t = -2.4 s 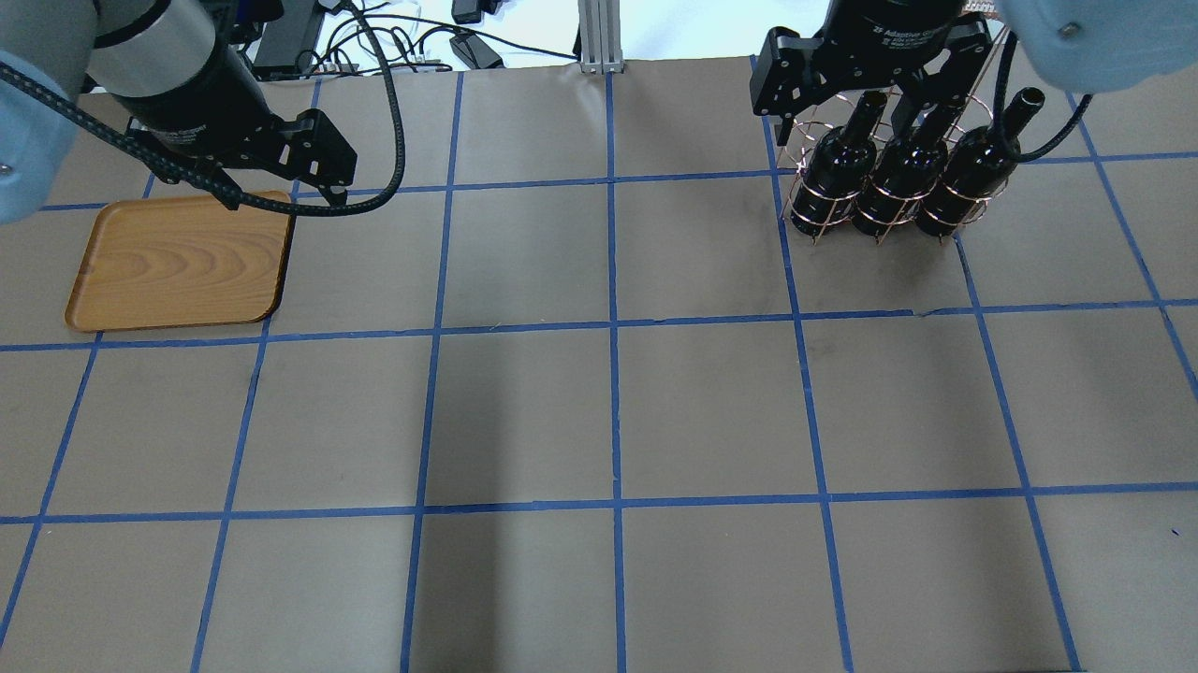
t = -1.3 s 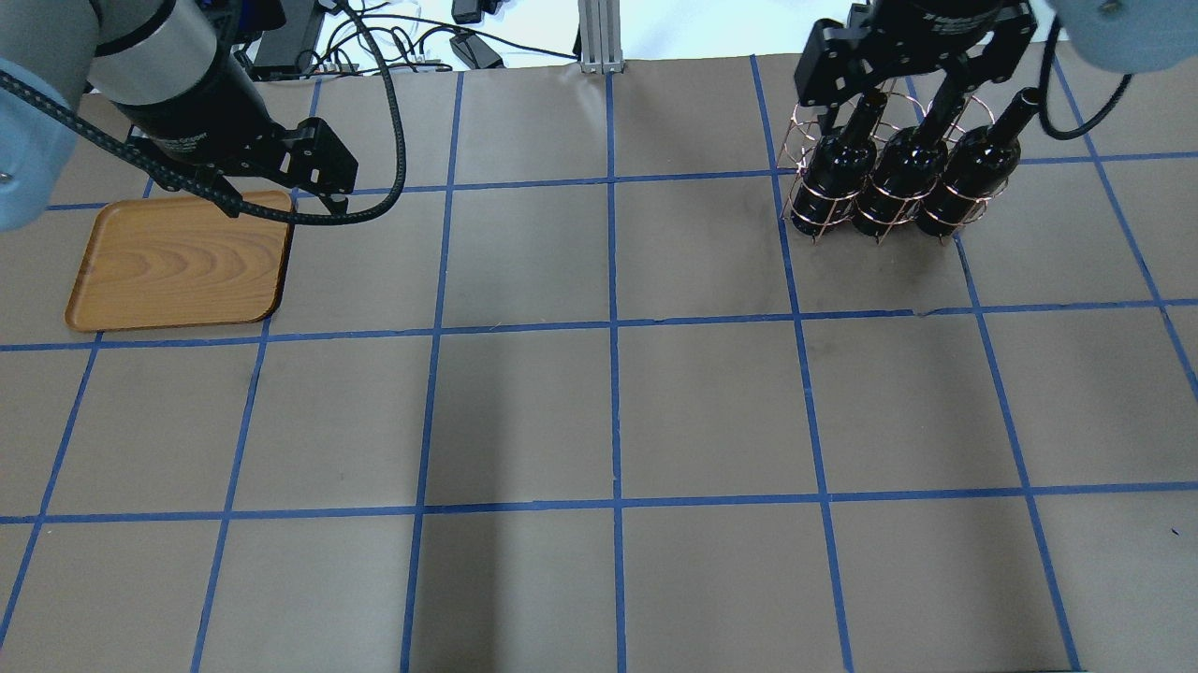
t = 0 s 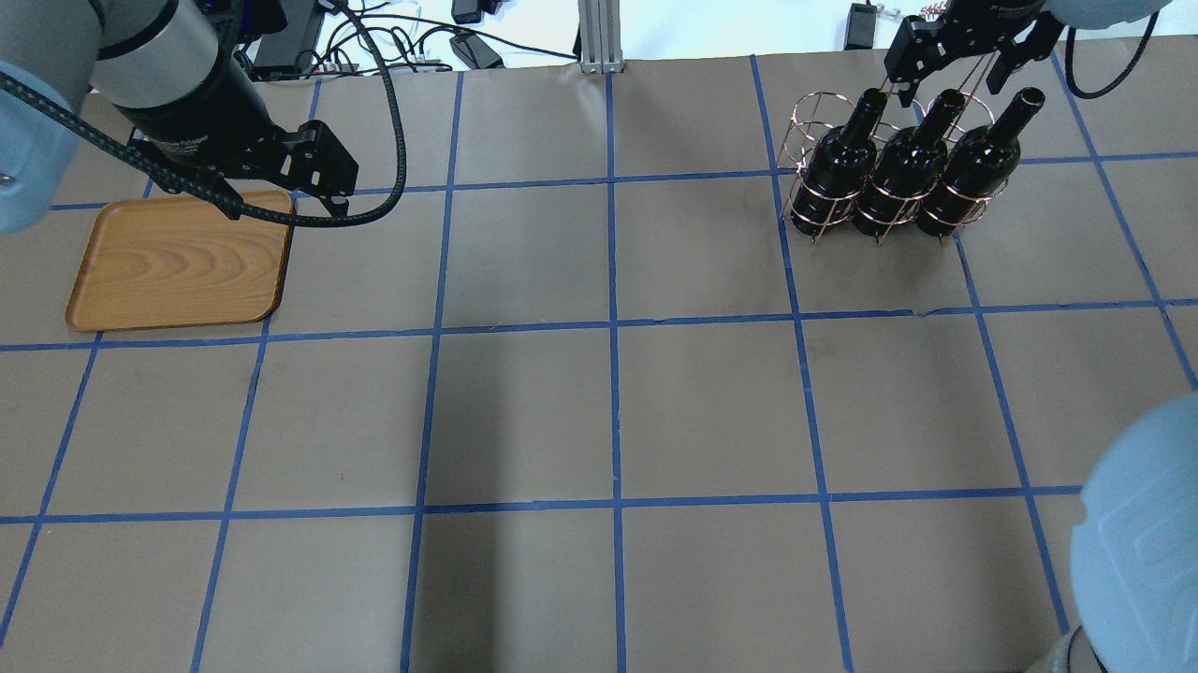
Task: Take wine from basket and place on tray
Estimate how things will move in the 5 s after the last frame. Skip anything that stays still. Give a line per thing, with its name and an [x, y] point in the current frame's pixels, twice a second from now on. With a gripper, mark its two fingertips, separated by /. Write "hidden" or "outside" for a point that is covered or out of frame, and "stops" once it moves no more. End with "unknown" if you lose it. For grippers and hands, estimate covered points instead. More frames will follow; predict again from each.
dark wine bottle: [906, 172] [906, 172] [906, 171] [913, 156] [951, 127] [946, 154] [856, 229] [722, 294] [634, 351] [593, 373] [583, 377]
robot's left gripper: [243, 212]/[340, 213] [243, 212]/[340, 213] [243, 212]/[340, 213] [243, 210]/[340, 211] [244, 209]/[341, 210] [240, 207]/[337, 207] [158, 196]/[255, 189] [83, 199]/[179, 193] [46, 207]/[141, 203] [35, 209]/[130, 205] [31, 210]/[127, 206]
robot's right gripper: [911, 96]/[995, 84] [918, 113]/[992, 103] [926, 118]/[960, 114] [934, 105]/[963, 102] [982, 38]/[1016, 33] [991, 79]/[1030, 75] [855, 162]/[891, 162] [713, 231]/[747, 235] [611, 311]/[643, 318] [578, 328]/[609, 337] [568, 338]/[599, 347]

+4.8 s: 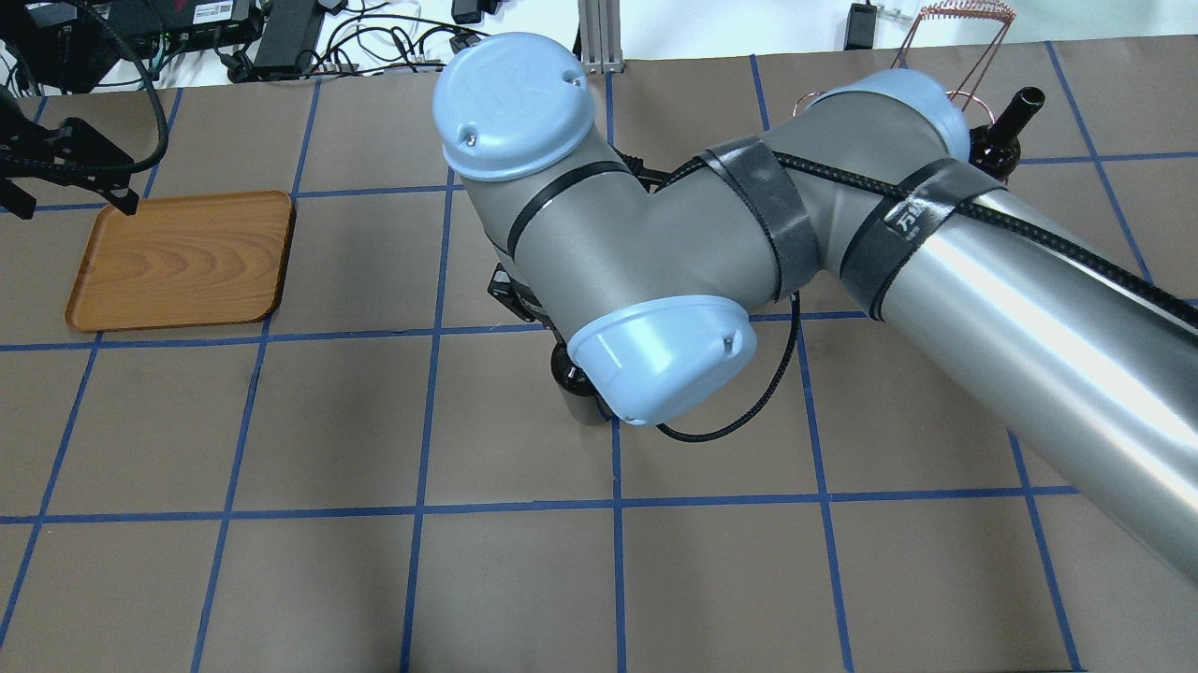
dark wine bottle: [584, 374] [582, 381] [582, 390] [582, 406] stops
robot's left gripper: [33, 210]/[129, 205] [32, 210]/[128, 206] [33, 212]/[129, 208] [35, 213]/[130, 209] [41, 214]/[136, 209] [49, 217]/[143, 212] [83, 207]/[174, 201] [192, 197]/[284, 192] [335, 232]/[431, 227] [443, 312]/[539, 309] [503, 336]/[596, 337]
robot's right gripper: [570, 333]/[600, 342] [568, 340]/[598, 349] [560, 362]/[590, 369] [558, 369]/[589, 376] [544, 365]/[603, 378] [531, 342]/[621, 360] [627, 262]/[725, 270] [783, 204]/[894, 206] [797, 153]/[908, 152] [792, 132]/[901, 128] [791, 121]/[899, 114]

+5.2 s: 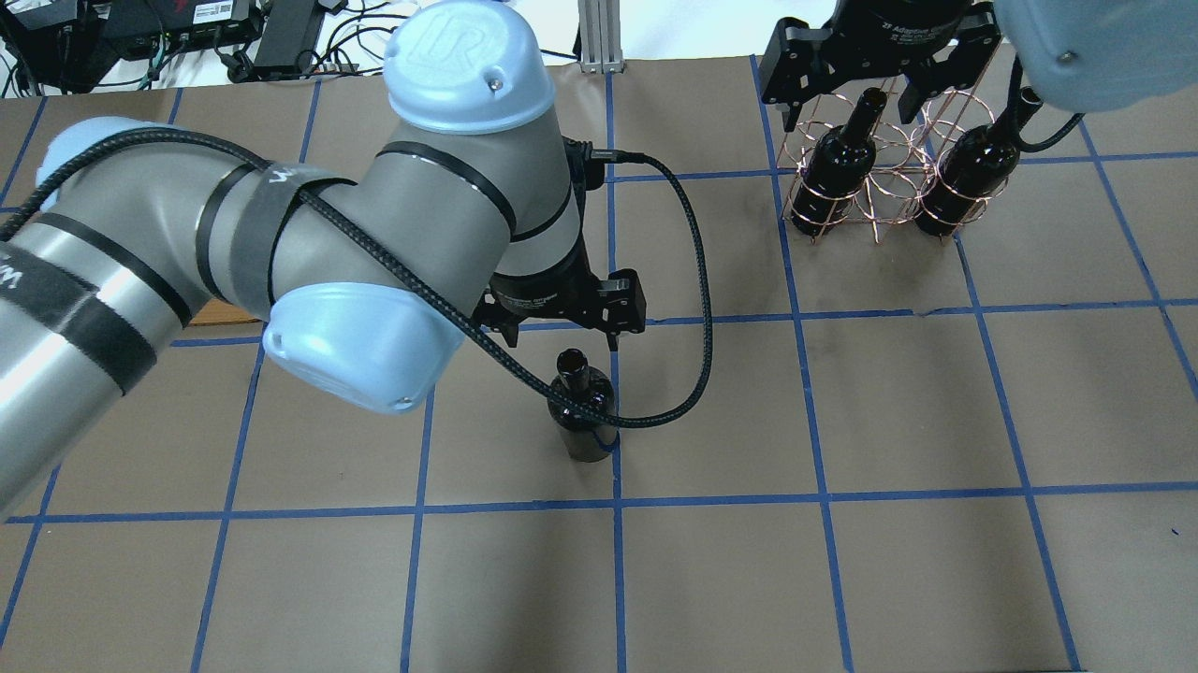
dark wine bottle: [582, 406] [582, 406] [576, 394] [568, 380] [549, 363] [411, 305] [273, 247] [162, 205] [135, 206] [135, 211] [141, 214]
robot's left gripper: [517, 339]/[608, 341] [531, 359]/[614, 365] [549, 370]/[598, 373] [553, 357]/[582, 359] [532, 322]/[561, 324] [392, 220]/[421, 222] [197, 163]/[224, 165] [87, 140]/[113, 144] [64, 152]/[89, 155] [68, 161]/[92, 164] [71, 163]/[94, 166]
robot's right gripper: [791, 121]/[899, 114] [793, 121]/[902, 113] [793, 117]/[903, 110] [789, 112]/[898, 107] [782, 143]/[888, 136] [782, 152]/[887, 147] [790, 135]/[901, 129] [791, 139]/[902, 133] [788, 146]/[897, 140] stops

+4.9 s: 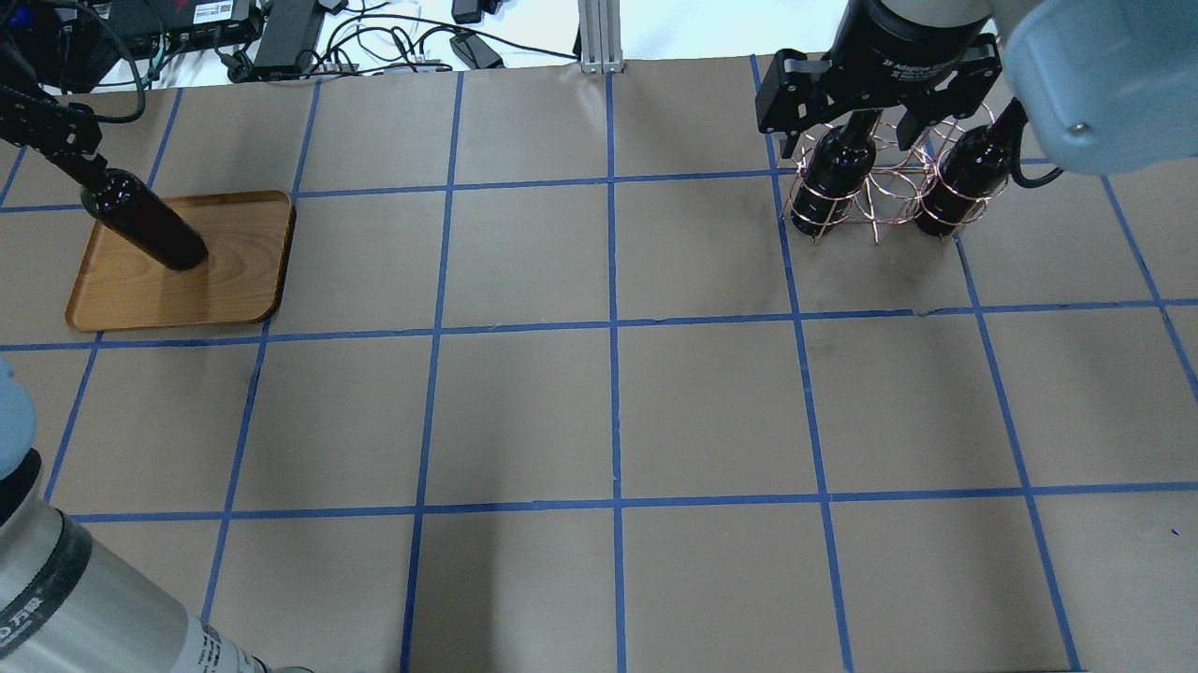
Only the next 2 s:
robot's left gripper: [71, 163]/[94, 165] [48, 153]/[93, 159] outside/[81, 127] [124, 96]/[222, 91] [244, 135]/[344, 134]

